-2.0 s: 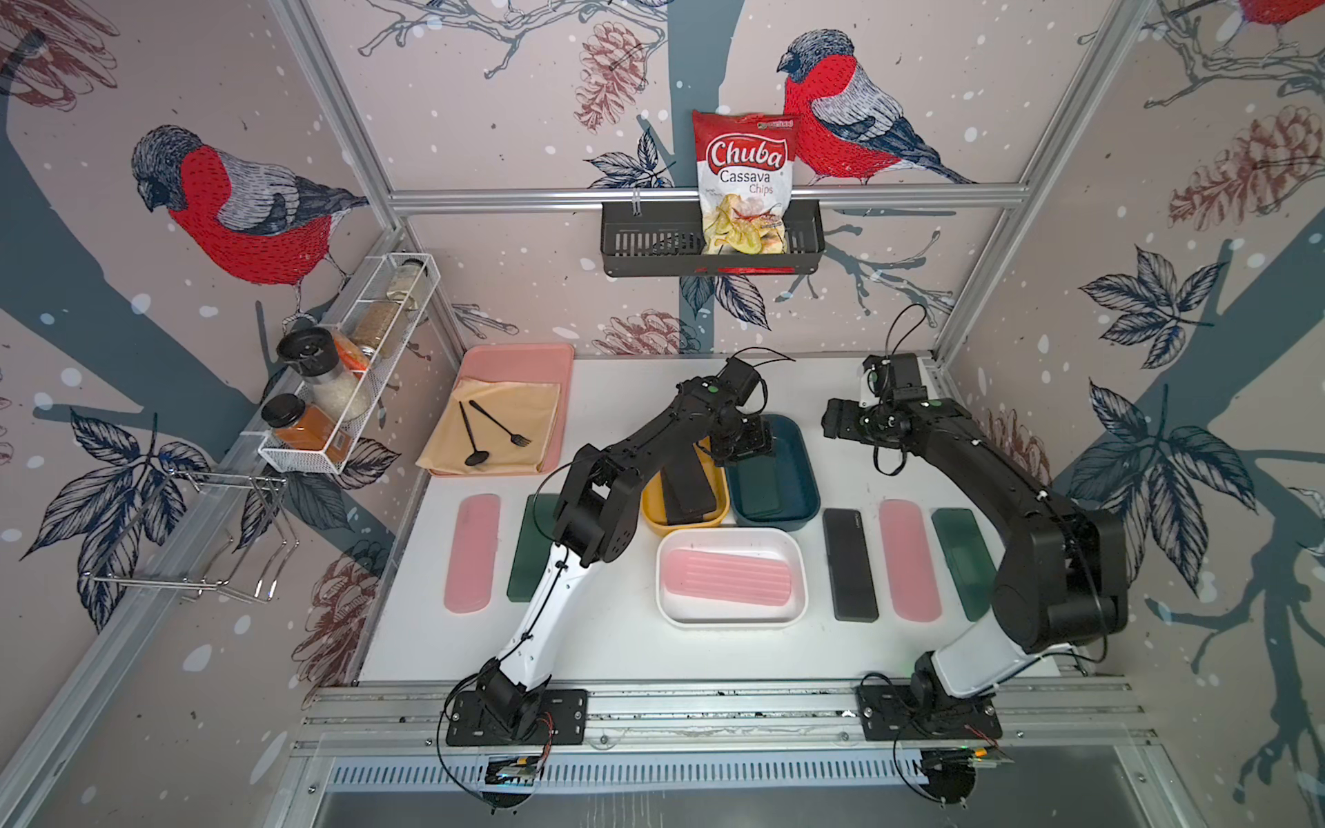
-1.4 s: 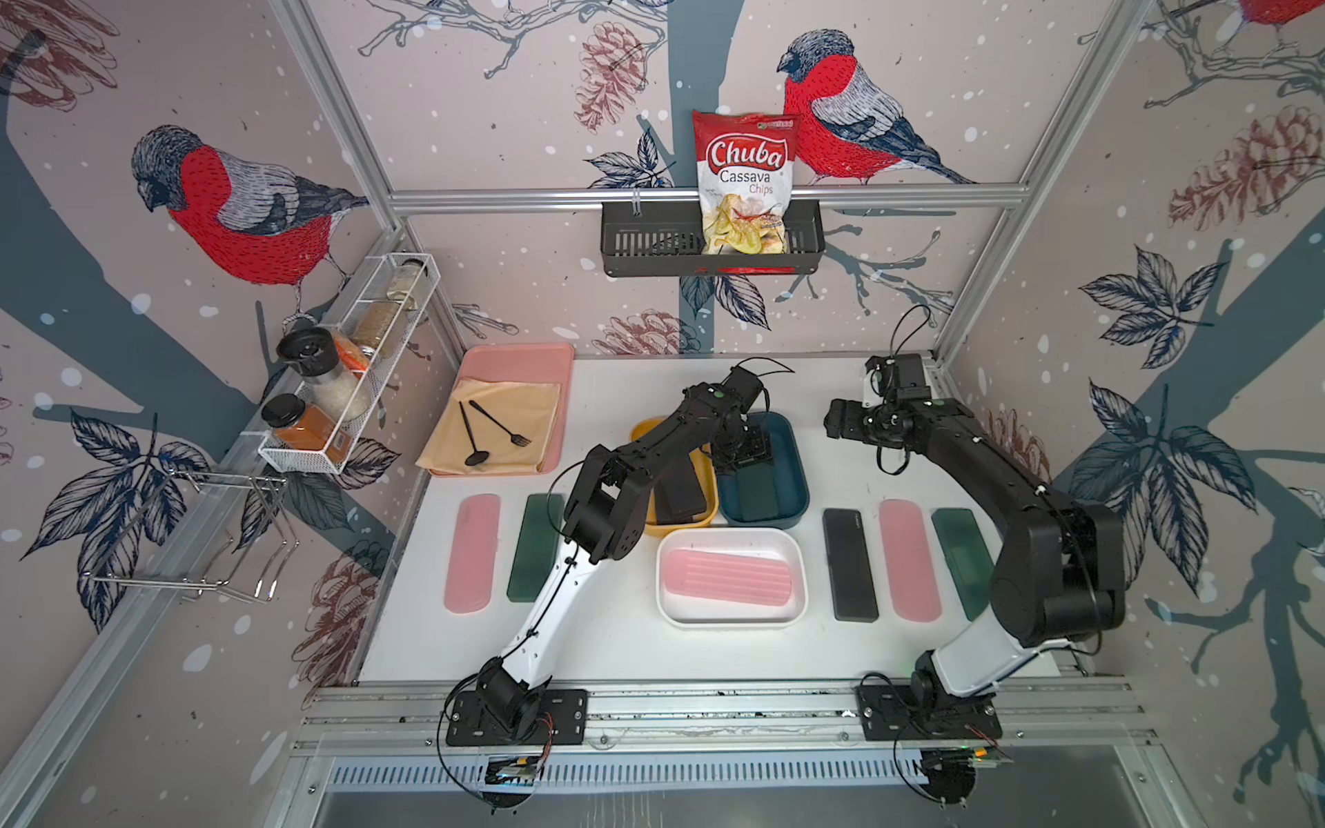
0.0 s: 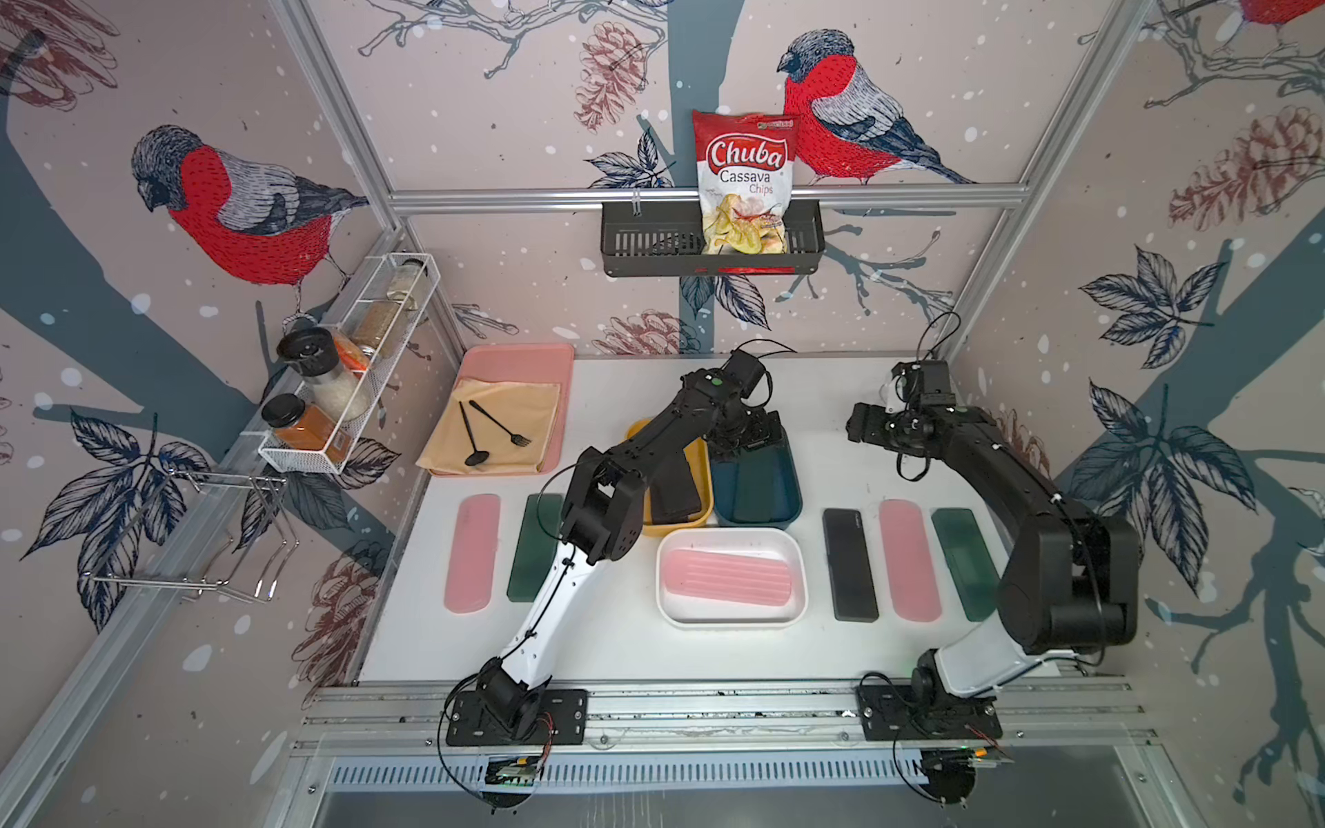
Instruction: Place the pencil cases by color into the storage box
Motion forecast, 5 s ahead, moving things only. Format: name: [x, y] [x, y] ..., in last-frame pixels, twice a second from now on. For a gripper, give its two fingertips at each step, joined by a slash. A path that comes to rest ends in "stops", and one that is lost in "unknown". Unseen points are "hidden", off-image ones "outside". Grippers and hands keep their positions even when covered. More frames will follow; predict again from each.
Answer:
green pencil case: [969, 563] [969, 563] [969, 563] [969, 563] [969, 563] [967, 563] [969, 559] [965, 541] [923, 516] [859, 492] [796, 469]
robot's left gripper: [741, 458]/[783, 445] [716, 419]/[762, 409] [681, 408]/[727, 397] [652, 413]/[698, 403] [646, 410]/[692, 400] [651, 408]/[695, 397] [648, 415]/[692, 402] [645, 415]/[690, 403] [635, 423]/[680, 410] [619, 427]/[664, 415] [602, 433]/[647, 420]
robot's right gripper: [848, 426]/[891, 437] [883, 455]/[929, 472] [923, 478]/[971, 499] [948, 517]/[1002, 532] [934, 533]/[989, 546] [936, 537]/[983, 548] [944, 532]/[984, 541] [940, 511]/[980, 517] [892, 467]/[930, 467] [819, 429]/[854, 431] [770, 425]/[804, 430]

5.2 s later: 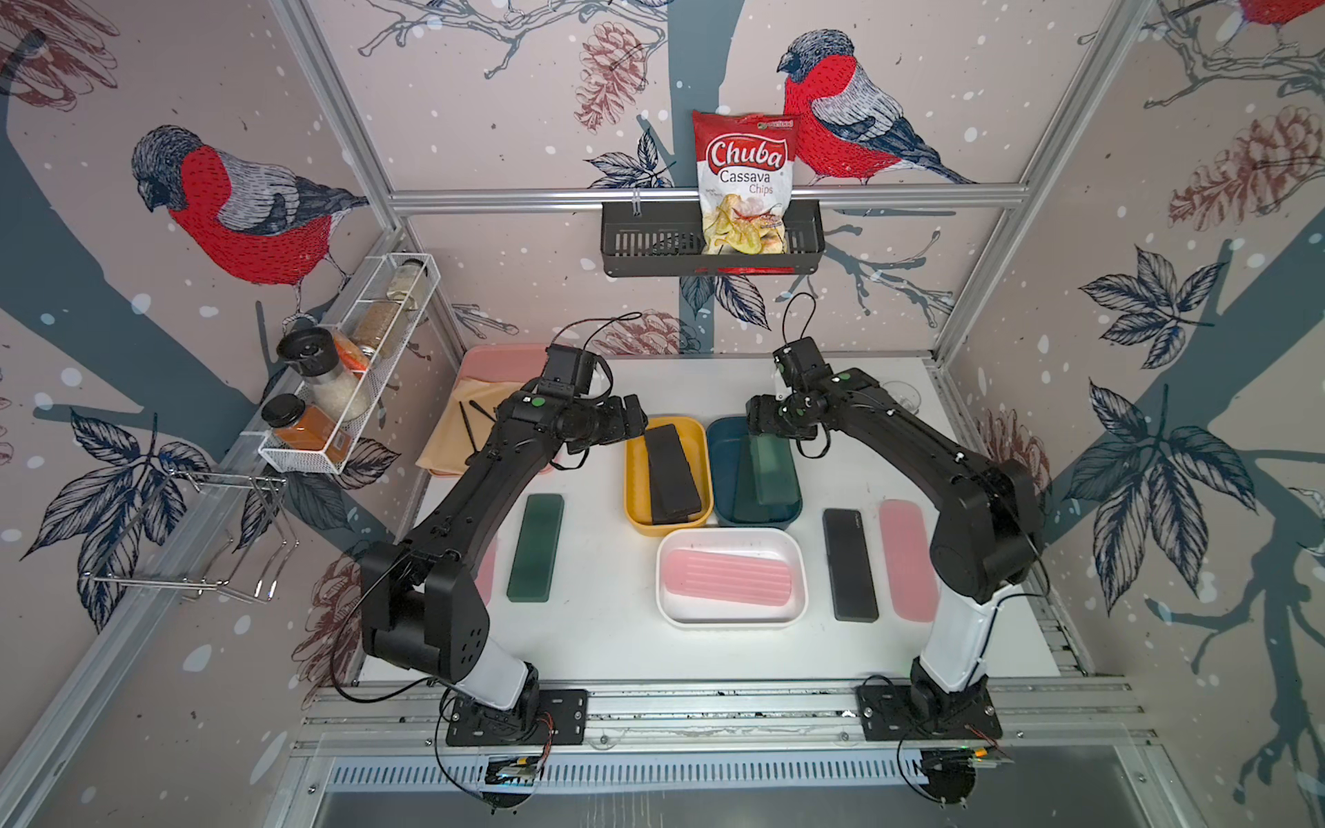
green pencil case: [770, 460] [749, 465] stops
robot's left gripper: [600, 434]/[646, 421] [592, 438]/[637, 425] [588, 444]/[634, 430] [582, 456]/[629, 442] [569, 475]/[618, 460] [548, 494]/[598, 477] [529, 516]/[578, 500] [518, 517]/[566, 503] [520, 527]/[568, 515] stops
robot's right gripper: [748, 424]/[781, 428] [722, 429]/[755, 431] [719, 450]/[752, 450] [718, 457]/[751, 458] [715, 455]/[749, 456] [714, 451]/[753, 452] [721, 440]/[762, 440] [742, 449]/[785, 450] stops

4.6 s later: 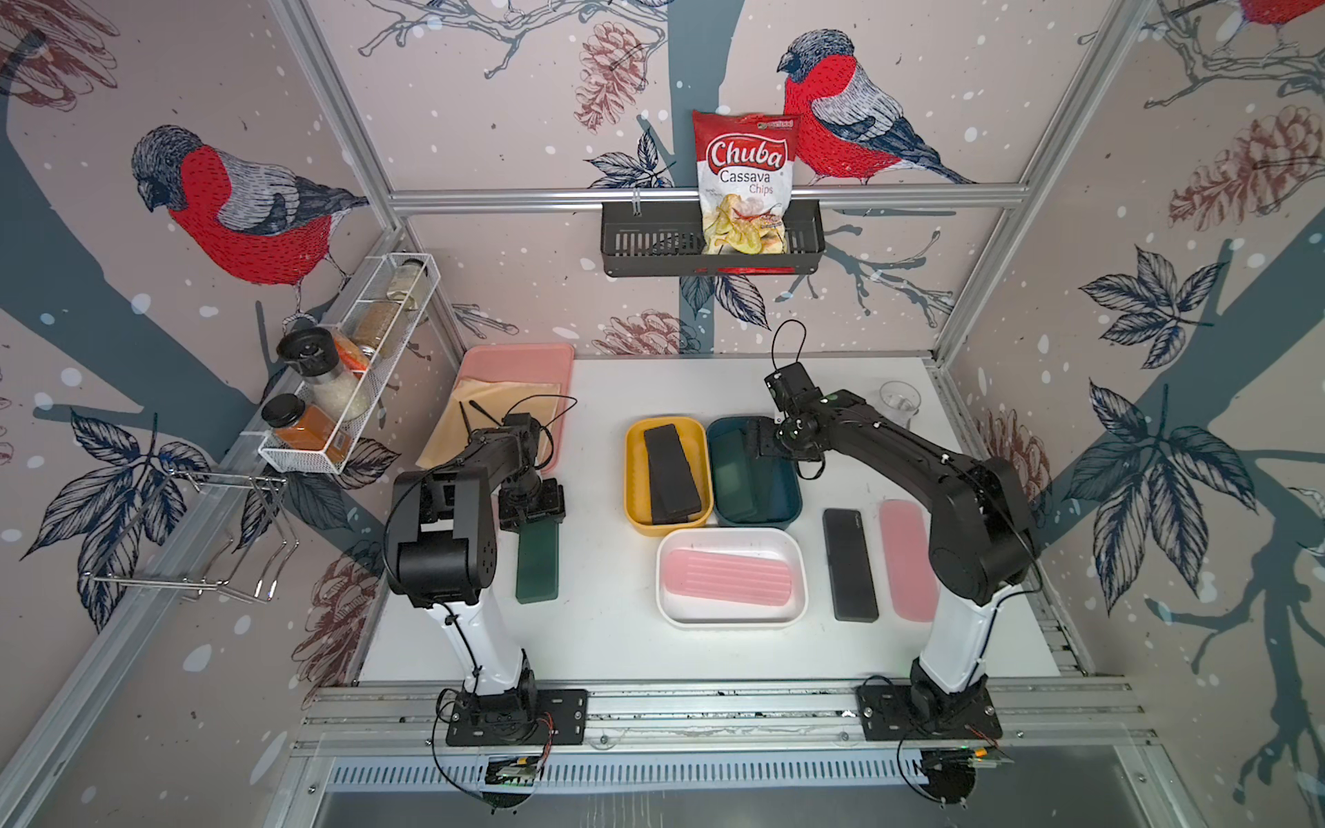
green pencil case: [538, 546] [544, 533] [550, 520] [593, 503] [645, 489] [713, 478] [753, 473] [764, 472] stops
robot's left gripper: [525, 530]/[560, 522] [527, 524]/[562, 515] [534, 499]/[569, 487] [573, 467]/[608, 456] [630, 459]/[664, 448] [705, 447]/[739, 439] [739, 445]/[773, 435] [752, 445]/[785, 434] stops
robot's right gripper: [749, 447]/[792, 450] [749, 446]/[793, 449] [759, 437]/[803, 441] [773, 437]/[816, 442] [788, 436]/[832, 442] [814, 436]/[858, 443] [844, 442]/[887, 452] stops

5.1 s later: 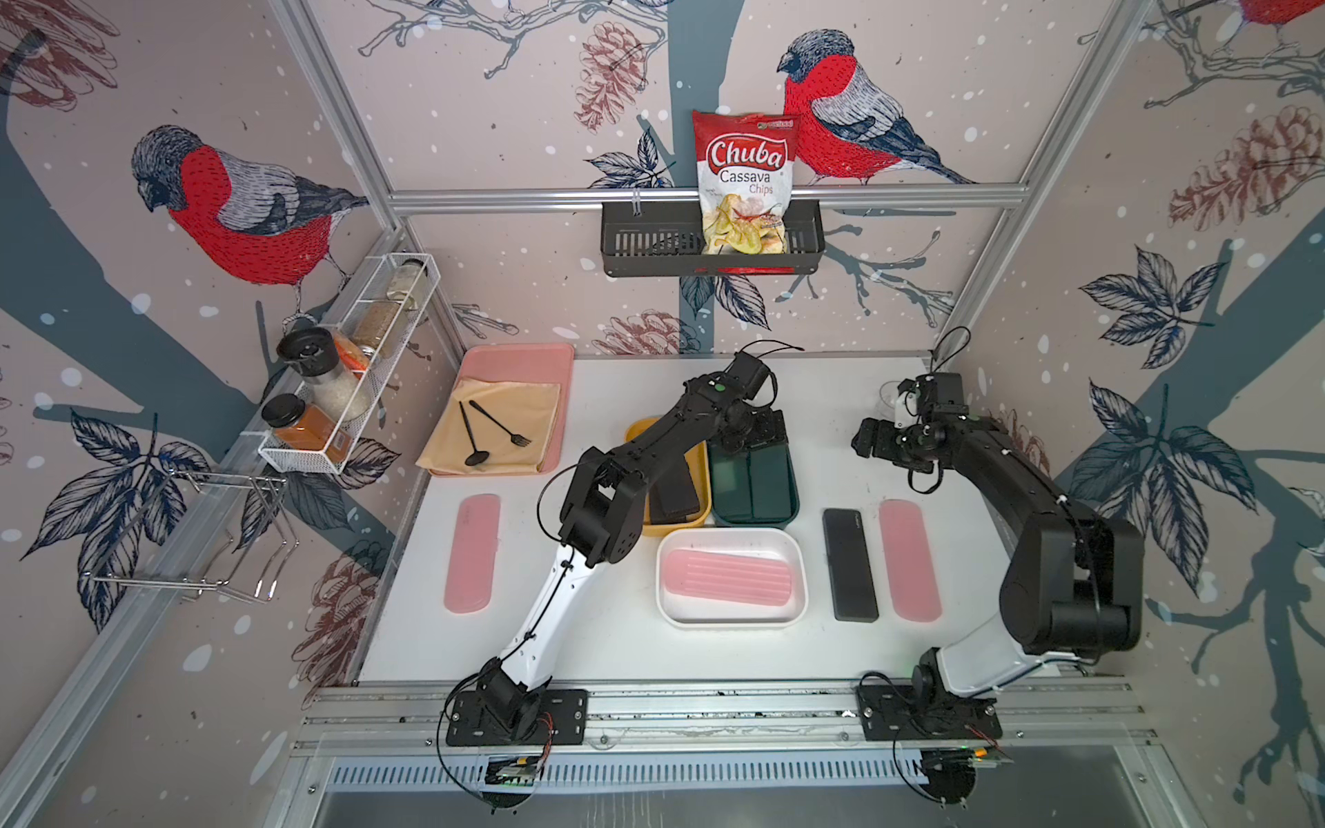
pink pencil case: [909, 559] [909, 559] [909, 559] [909, 559] [909, 559] [909, 559] [901, 555] [901, 542] [894, 513] [873, 492] [830, 486]
robot's left gripper: [749, 452]/[786, 442] [743, 448]/[782, 438] [736, 443]/[777, 433] [732, 432]/[776, 421] [732, 429]/[776, 419] [728, 428]/[772, 417] [725, 426]/[769, 415] [723, 417]/[768, 406] [713, 409]/[758, 396] [691, 407]/[736, 392] [663, 410]/[708, 392]
robot's right gripper: [854, 443]/[896, 455] [857, 447]/[899, 460] [866, 464]/[911, 476] [881, 492]/[929, 505] [884, 511]/[934, 525] [878, 520]/[926, 533] [877, 521]/[913, 529] [876, 506]/[917, 515] [869, 477]/[910, 481] [839, 455]/[877, 449] [789, 464]/[818, 442]

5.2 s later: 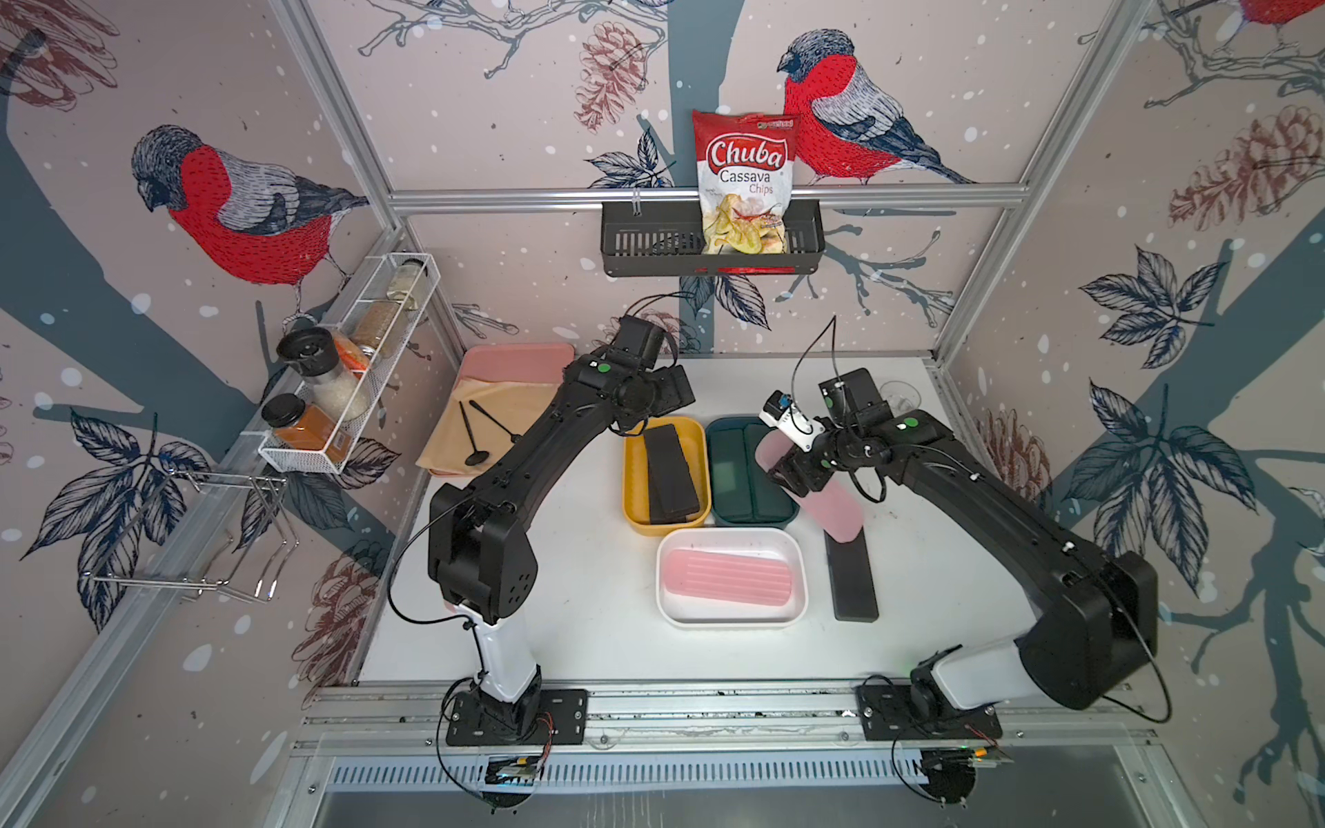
pink pencil case: [809, 486] [777, 521] [744, 555] [731, 570] stops
robot's left gripper: [644, 414]/[688, 394] [609, 424]/[653, 403] [588, 437]/[632, 413] [577, 441]/[622, 416] [568, 450]/[612, 425] [558, 455]/[603, 428] [553, 466]/[599, 440] [533, 489]/[579, 461] [506, 508]/[552, 477] [471, 526]/[517, 495] [454, 525]/[501, 498]
robot's right gripper: [769, 477]/[793, 447] [720, 529]/[728, 487] [701, 574]/[703, 530] [698, 583]/[699, 541] [692, 586]/[694, 545] [691, 588]/[693, 548] [691, 593]/[694, 548] [687, 591]/[690, 543] [682, 584]/[686, 534] [677, 554]/[687, 506] [683, 538]/[699, 493]

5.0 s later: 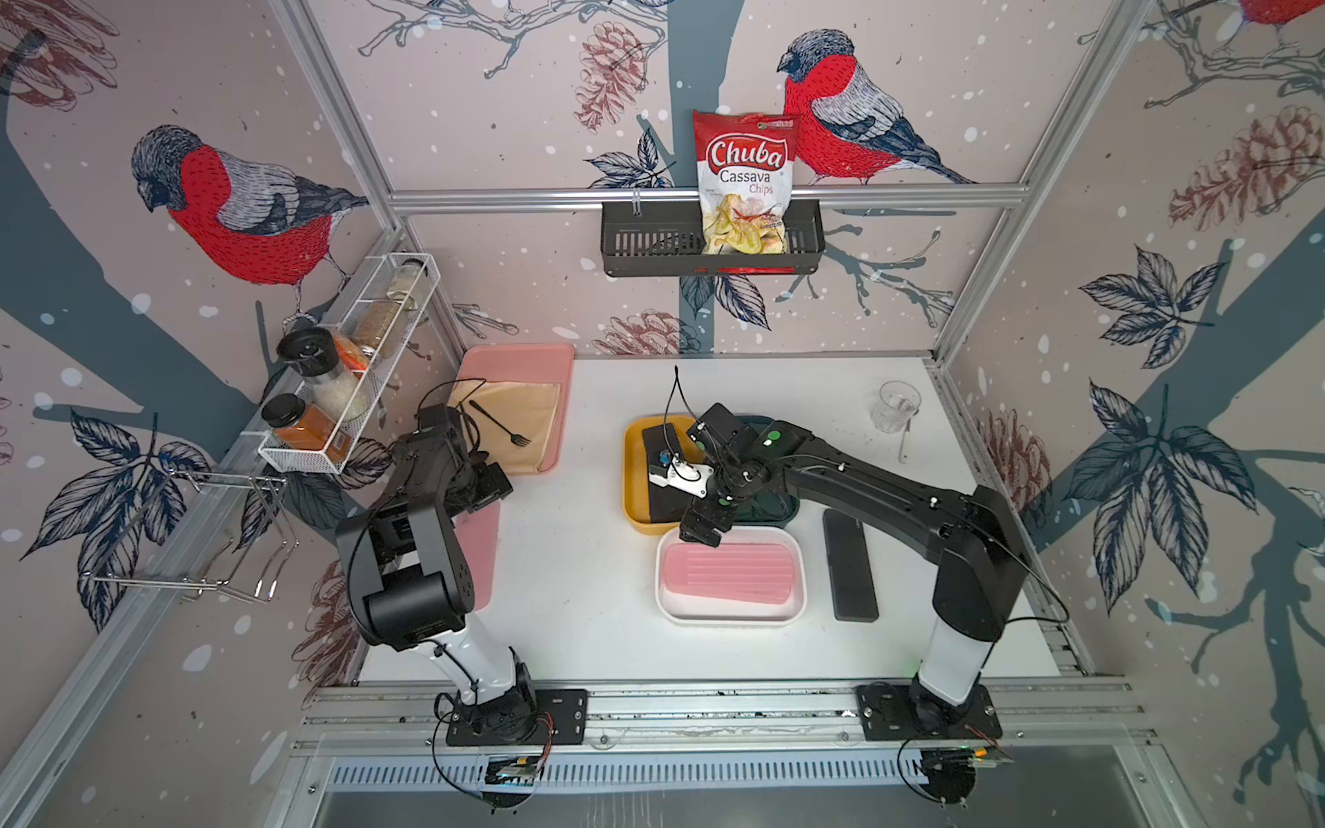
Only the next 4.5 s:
pink pencil case: [472, 553] [472, 553] [476, 551] [480, 549] [484, 547] [490, 538] [509, 514] [549, 493] [601, 490] [666, 501]
robot's left gripper: [454, 525]/[501, 498] [453, 531]/[500, 508] [454, 541]/[501, 518] [461, 545]/[504, 522] [463, 539]/[499, 519] [460, 526]/[496, 504] [478, 489]/[516, 470] [530, 453]/[570, 444] [587, 440]/[626, 446] [672, 453]/[707, 476]
robot's right gripper: [683, 538]/[699, 493] [683, 528]/[702, 484] [682, 529]/[700, 485] [682, 529]/[701, 485] [681, 530]/[700, 486] [682, 519]/[703, 477] [693, 481]/[723, 447] [724, 446]/[762, 424] [754, 426]/[797, 412] [789, 414]/[836, 409]

